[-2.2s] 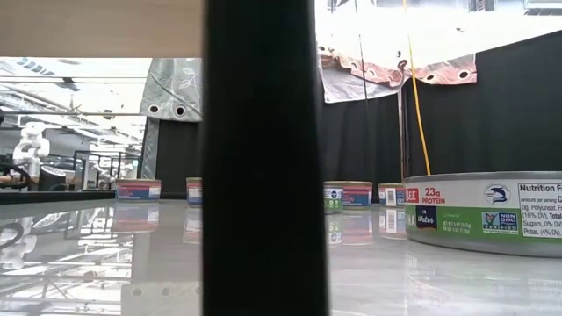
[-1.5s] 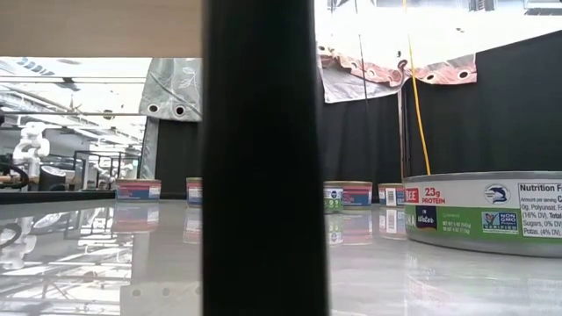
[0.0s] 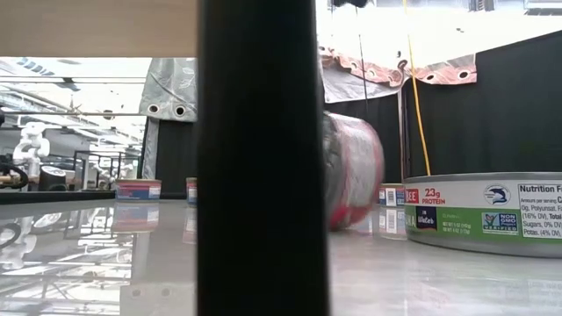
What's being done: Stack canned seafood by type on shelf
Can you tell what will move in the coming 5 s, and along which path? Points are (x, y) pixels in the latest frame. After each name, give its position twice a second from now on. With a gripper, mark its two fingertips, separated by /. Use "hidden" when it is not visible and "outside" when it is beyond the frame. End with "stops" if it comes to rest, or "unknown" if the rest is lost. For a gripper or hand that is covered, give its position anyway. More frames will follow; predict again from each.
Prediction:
red-labeled seafood can: (338, 171) (333, 173) (327, 174) (323, 176) (341, 174) (362, 173) (364, 177) (362, 177) (360, 175) (362, 175) (372, 159)
wooden shelf with black frame: (196, 127) (195, 125) (195, 122) (209, 118) (205, 119) (197, 122) stops
right gripper: outside outside outside (300, 90)/(358, 140) (325, 104)/(376, 141) (357, 120)/(420, 152) (360, 128)/(420, 158) (334, 109)/(398, 137) (338, 116)/(395, 140) (341, 139)/(395, 158) (347, 145)/(398, 160)

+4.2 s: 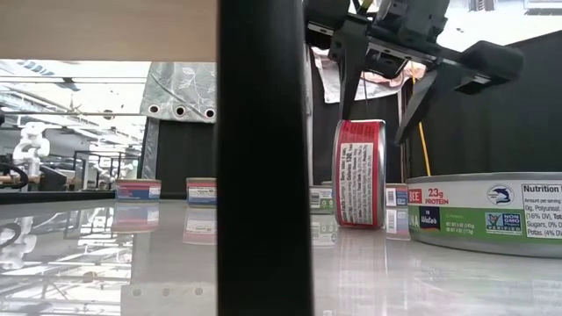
red-labeled seafood can: (359, 175) (364, 175) (385, 125) hidden hidden hidden hidden hidden hidden hidden hidden
right gripper: (343, 123)/(397, 144) (340, 149)/(394, 167) (365, 114)/(408, 126) outside outside outside outside outside outside outside outside

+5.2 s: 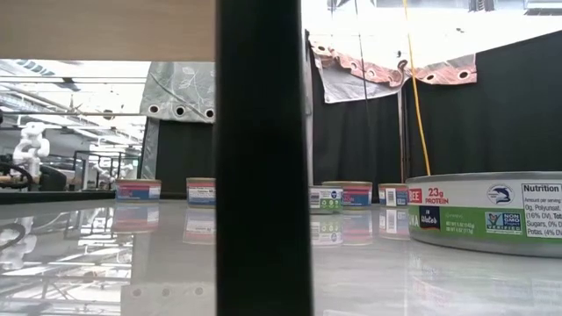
right gripper: outside outside outside outside outside (433, 16)/(454, 27) (493, 67)/(527, 60) (529, 134)/(552, 131) (539, 160)/(560, 157) (535, 164)/(558, 161) (435, 130)/(449, 133)

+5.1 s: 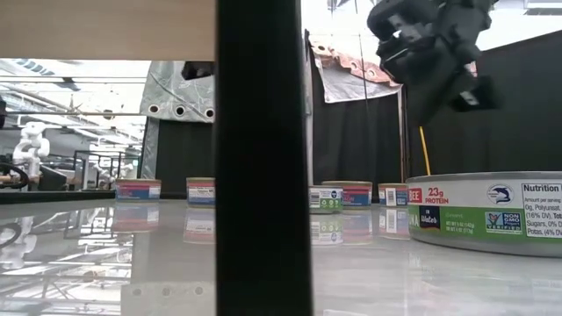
green-labeled tuna can: (313, 200) (313, 200) (313, 200) (319, 196) (343, 180) (345, 180) (344, 180) (344, 179) (348, 173) hidden hidden
right gripper: (410, 121)/(421, 126) (334, 116)/(349, 113) (319, 165)/(342, 161) (342, 190)/(350, 189) (358, 195)/(370, 197) (376, 141)/(388, 137) (343, 109)/(377, 128) (339, 152)/(376, 161) (342, 154)/(364, 158) outside outside
left gripper: (234, 98)/(241, 97) (206, 92)/(212, 91) (209, 88)/(216, 87) (199, 86)/(205, 84) (191, 88)/(197, 87) (190, 89)/(196, 88) (197, 86)/(204, 83) (196, 85)/(206, 75) (191, 83)/(203, 72) outside outside

